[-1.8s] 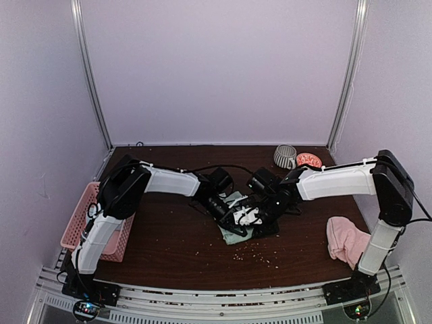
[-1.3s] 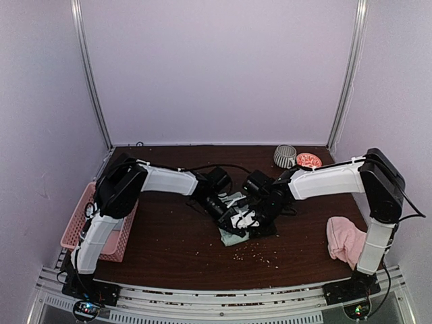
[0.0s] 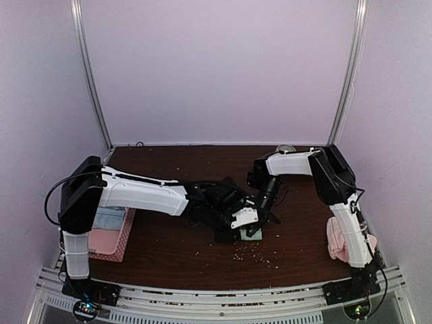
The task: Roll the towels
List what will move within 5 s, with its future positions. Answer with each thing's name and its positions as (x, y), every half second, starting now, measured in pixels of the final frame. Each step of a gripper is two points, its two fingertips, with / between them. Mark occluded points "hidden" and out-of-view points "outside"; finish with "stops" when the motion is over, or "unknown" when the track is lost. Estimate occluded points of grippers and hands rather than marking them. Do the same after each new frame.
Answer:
mint green towel: (241, 220) (241, 220) (241, 221) (241, 229) (240, 236) (239, 235) (239, 235) (239, 236) (237, 233) (238, 229) (238, 227)
robot's left gripper: (238, 228)/(239, 240) (235, 232)/(236, 238) (237, 235)/(237, 237) (234, 245)/(234, 247) (236, 253)/(237, 254) (236, 250)/(236, 251) (236, 252)/(236, 252) (236, 252)/(236, 252) (215, 210)/(222, 215) (220, 204)/(225, 219) (237, 232)/(236, 245)
robot's right gripper: (250, 236)/(250, 236) (250, 236)/(250, 236) (251, 214)/(252, 212) (246, 215)/(248, 214) (249, 188)/(251, 186) (272, 175)/(269, 166) (257, 249)/(254, 237) (247, 253)/(245, 244) (244, 249)/(243, 246) (242, 239)/(242, 239) (243, 240)/(243, 240)

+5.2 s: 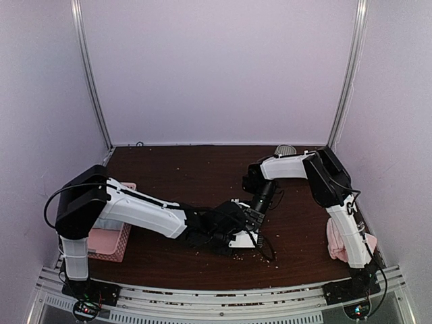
robot's left gripper: (238, 233)/(236, 244) (235, 230)/(233, 243) (234, 234)/(234, 238) (232, 235)/(232, 239) (233, 241)/(233, 245) (241, 240)/(241, 243) (245, 238)/(246, 239) (244, 239)/(245, 239) (244, 239)/(245, 240) (229, 229)/(233, 234) (195, 188)/(205, 200)
robot's right gripper: (244, 240)/(244, 240) (244, 240)/(244, 240) (245, 239)/(245, 237) (254, 214)/(255, 211) (245, 224)/(246, 221) (251, 170)/(254, 165) (260, 174)/(258, 164) (259, 242)/(257, 228) (254, 237)/(252, 223) (247, 237)/(246, 233) (246, 234)/(246, 231)

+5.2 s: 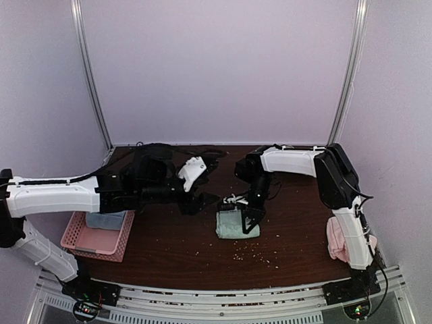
mint green towel: (238, 223) (238, 223) (239, 225) (239, 225) (245, 227) (247, 227) (247, 226) (246, 227) (244, 224) stops
robot's left gripper: (209, 181)/(218, 198) (239, 230)/(238, 248) (239, 222)/(238, 238) (237, 229)/(237, 233) (244, 232)/(245, 235) (246, 231)/(247, 232) (245, 230)/(246, 231) (244, 229)/(246, 230) (213, 209)/(220, 213) (185, 168)/(195, 174) (211, 192)/(221, 208)
robot's right gripper: (246, 233)/(246, 231) (246, 233)/(246, 232) (246, 234)/(246, 232) (248, 233)/(247, 230) (270, 156)/(271, 152) (272, 191)/(265, 178) (265, 237)/(261, 221) (253, 236)/(251, 225) (250, 232)/(249, 226) (248, 226)/(248, 223) (247, 231)/(247, 228)

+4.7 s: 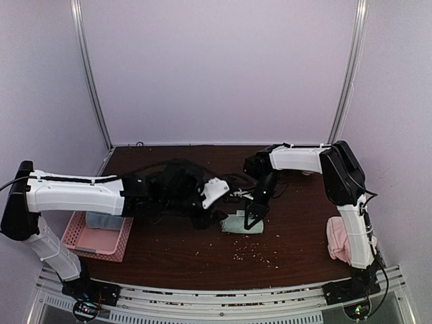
mint green towel: (242, 223) (242, 225) (242, 226) (242, 227) (242, 229) (242, 231) (243, 234) (247, 236) (252, 242) (248, 233) (247, 231)
pink plastic basket: (101, 222) (101, 222) (101, 222) (115, 211) (122, 205) (127, 200) (130, 198) stops
light blue rolled towel: (105, 218) (105, 218) (105, 218) (119, 208) hidden hidden hidden hidden hidden (135, 196) (135, 196)
darker blue rolled towel: hidden (115, 202) (115, 202) (126, 192) (132, 187) (136, 182) (138, 180) (138, 180) hidden hidden hidden
robot's left gripper: (217, 199)/(225, 214) (159, 175)/(169, 179) (124, 191)/(124, 191) (139, 183)/(140, 183) (155, 169)/(157, 169) (206, 173)/(216, 185) (238, 225)/(239, 239) (244, 235)/(244, 239) (249, 242)/(249, 245) (243, 231)/(244, 233) (243, 231)/(244, 231)
robot's right gripper: (247, 229)/(247, 227) (247, 231)/(247, 229) (248, 232)/(247, 230) (248, 234)/(248, 231) (248, 235)/(248, 233) (247, 237)/(248, 235) (248, 238)/(248, 237) (250, 228)/(251, 218) (289, 121)/(299, 111) (286, 204)/(279, 188) (268, 238)/(264, 219)

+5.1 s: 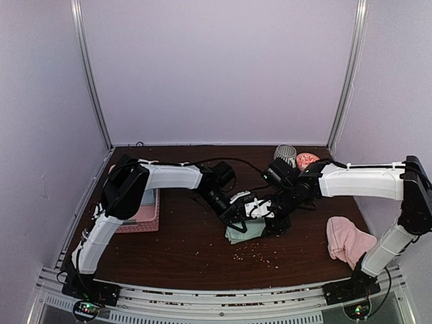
mint green towel: (246, 231) (246, 231) (242, 230) (241, 226) (241, 225) (243, 228) (243, 229) (244, 229) (211, 201) (152, 186) (138, 200)
robot's left gripper: (243, 231)/(244, 231) (242, 231)/(244, 231) (220, 218)/(225, 225) (195, 191)/(202, 202) (238, 214)/(238, 233) (245, 215)/(244, 232) (244, 219)/(243, 234) (245, 222)/(244, 230) (214, 194)/(214, 202) (148, 178)/(150, 185) (135, 193)/(137, 200)
robot's right gripper: (262, 236)/(258, 216) (256, 237)/(253, 225) (251, 233)/(249, 227) (250, 229)/(250, 226) (250, 230)/(250, 228) (251, 230)/(251, 229) (251, 230)/(251, 229) (258, 223)/(257, 214) (270, 201)/(274, 193) (266, 204)/(271, 196) (265, 208)/(269, 200)

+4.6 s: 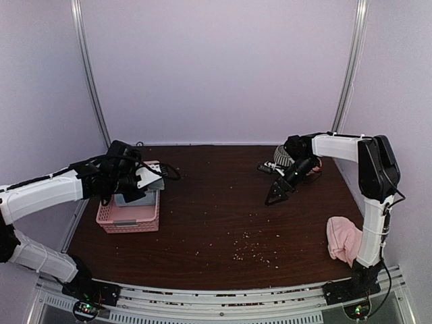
mint green towel: (144, 184) (137, 203) (136, 207) (134, 198) stops
pink plastic basket: (130, 198) (130, 198) (130, 198) (130, 190) stops
light blue rolled towel: (135, 196) (136, 194) (136, 194) (135, 185) stops
darker blue rolled towel: hidden (138, 180) (138, 180) (140, 173) (140, 171) (140, 171) (140, 171) (140, 172) (140, 172) (140, 172) hidden
robot's left gripper: (143, 178)/(145, 185) (136, 196)/(137, 203) (137, 204)/(139, 210) (138, 189)/(139, 194) (139, 188)/(140, 194) (137, 186)/(139, 196) (133, 180)/(138, 204) (132, 177)/(137, 202) (132, 159)/(141, 185) (144, 103)/(167, 114) (220, 168)/(232, 180)
robot's right gripper: (266, 204)/(271, 196) (265, 208)/(269, 200) (266, 210)/(268, 204) (267, 214)/(266, 210) (266, 215)/(265, 211) (265, 217)/(264, 212) (265, 218)/(263, 213) (264, 220)/(262, 215) (262, 217)/(261, 212) (294, 151)/(308, 138) (338, 213)/(346, 198)

